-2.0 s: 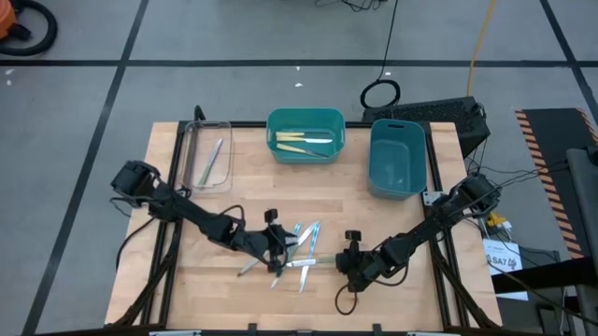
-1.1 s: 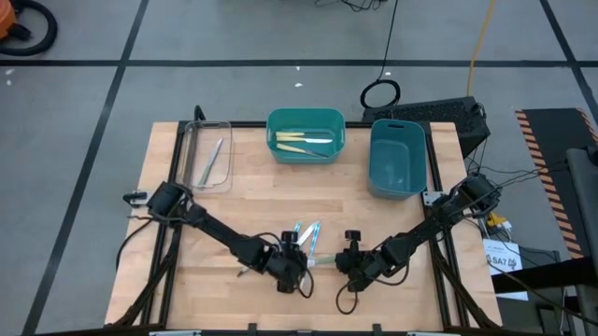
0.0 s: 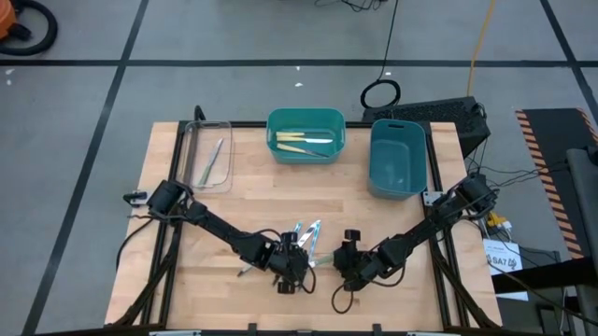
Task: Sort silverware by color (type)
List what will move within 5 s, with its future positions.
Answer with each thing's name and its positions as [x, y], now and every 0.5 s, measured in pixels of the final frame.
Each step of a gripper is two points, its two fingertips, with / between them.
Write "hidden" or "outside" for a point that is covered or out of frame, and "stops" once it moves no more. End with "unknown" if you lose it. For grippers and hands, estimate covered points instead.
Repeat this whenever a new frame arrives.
pale green-handled knife: [316, 262] [315, 261] [315, 260] [315, 259] [315, 256] [321, 251] [323, 249] [321, 248] [327, 246] [333, 244] [338, 243]
robot's left gripper: [303, 259]/[303, 271] [304, 259]/[304, 272] [304, 257]/[303, 270] [301, 250]/[300, 260] [300, 251]/[300, 253] [300, 249]/[300, 249] [301, 247]/[301, 247] [300, 246]/[300, 246] [309, 234]/[310, 242] [300, 213]/[302, 225] [271, 214]/[276, 226]
robot's right gripper: [333, 265]/[334, 252] [340, 259]/[340, 255] [340, 258]/[340, 256] [340, 259]/[340, 257] [339, 262]/[339, 259] [340, 262]/[340, 252] [341, 260]/[341, 246] [337, 251]/[337, 249] [339, 249]/[339, 247] [355, 247]/[355, 245] [356, 242]/[356, 240]

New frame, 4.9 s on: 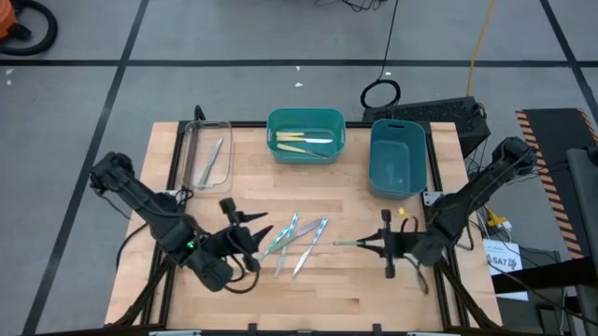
pale green-handled knife: [336, 244] [345, 239] [337, 237] [334, 237] [331, 238] [312, 221] [280, 188] [251, 171] [227, 166] [211, 164] [209, 165]
robot's left gripper: [270, 211]/[274, 223] [292, 224]/[295, 238] [308, 227]/[308, 242] [325, 227]/[326, 241] [328, 234]/[329, 238] [322, 226]/[322, 229] [284, 183]/[284, 186] [251, 153]/[253, 155] [224, 148]/[226, 150] [206, 148]/[208, 150] [201, 155]/[203, 157]
robot's right gripper: [357, 245]/[357, 243] [350, 241]/[350, 238] [342, 239]/[342, 237] [331, 240]/[331, 238] [331, 239]/[331, 237] [328, 231]/[330, 220] stops

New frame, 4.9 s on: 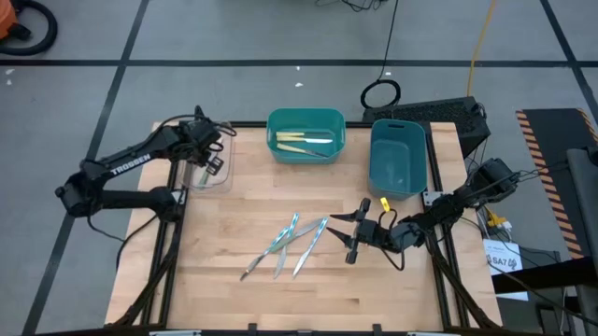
pale green-handled knife: [209, 165] [209, 166] [215, 166] [219, 166] stops
blue patterned knife: [310, 247] [310, 247] [310, 247] [310, 247] [310, 247] [310, 247] [310, 247] [310, 247] [310, 247] [309, 248] [313, 260]
robot's left gripper: [201, 154]/[203, 156] [202, 157]/[204, 158] [200, 156]/[205, 159] [215, 152]/[220, 155] [242, 170]/[246, 174] [267, 199]/[270, 206] [278, 227]/[280, 239] [283, 240]/[284, 256] [280, 240]/[282, 255] [278, 239]/[281, 251] [279, 242]/[279, 244]

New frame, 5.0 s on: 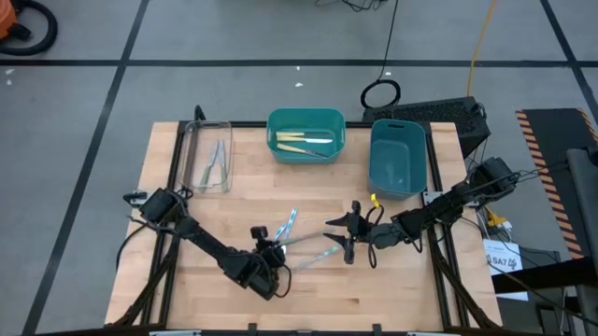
pale green-handled knife: [304, 238] [304, 228] [301, 213] [298, 197] [281, 181] [259, 176] [235, 162] [219, 154] [217, 157] hidden hidden
robot's left gripper: [279, 242]/[279, 244] [279, 234]/[280, 236] [278, 223]/[279, 225] [273, 208]/[274, 210] [257, 187]/[259, 189] [245, 182]/[247, 184] [235, 173]/[237, 175] [202, 166]/[204, 167] [190, 170]/[192, 171] [193, 170]/[195, 171] [196, 165]/[199, 167]
robot's right gripper: [323, 234]/[325, 224] [323, 234]/[325, 224] [329, 237]/[330, 226] [339, 234]/[339, 230] stops

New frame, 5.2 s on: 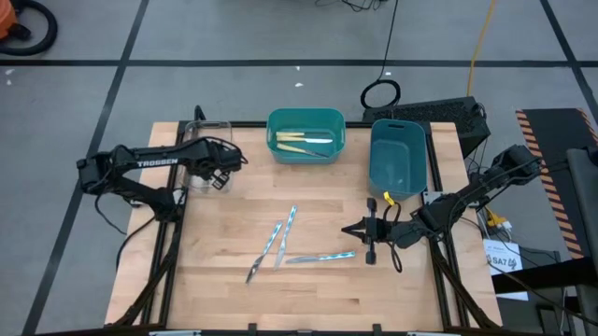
robot's left gripper: [199, 165]/[202, 167] [201, 162]/[208, 168] [226, 165]/[233, 172] [236, 174]/[244, 181] [242, 197]/[248, 206] [234, 194]/[237, 198] [228, 185]/[232, 188] [257, 204]/[260, 209] stops
robot's right gripper: [341, 230]/[341, 230] [342, 230]/[342, 230] [342, 230]/[342, 230] [342, 230]/[342, 230] [342, 231]/[342, 230] [342, 231]/[342, 230] [342, 231]/[342, 230] [343, 243]/[343, 241] [346, 261]/[345, 251] [348, 256]/[347, 251] [350, 259]/[349, 256]

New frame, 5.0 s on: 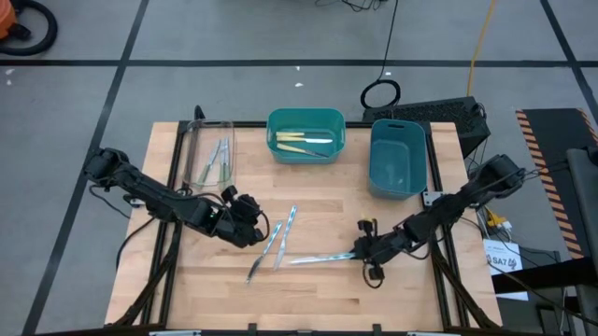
blue patterned knife: [325, 259] [325, 243] [325, 231] [324, 221] [328, 216] [342, 191] [357, 166] [370, 151] [384, 135] [388, 135] [392, 135]
robot's right gripper: [350, 259]/[349, 256] [351, 247]/[350, 244] [349, 231]/[349, 227] [351, 221]/[352, 217] [353, 220]/[354, 216] [363, 206]/[364, 202] [385, 179]/[388, 176] [394, 163]/[396, 160] [401, 154]/[403, 152] [405, 153]/[408, 151] [412, 150]/[415, 148]

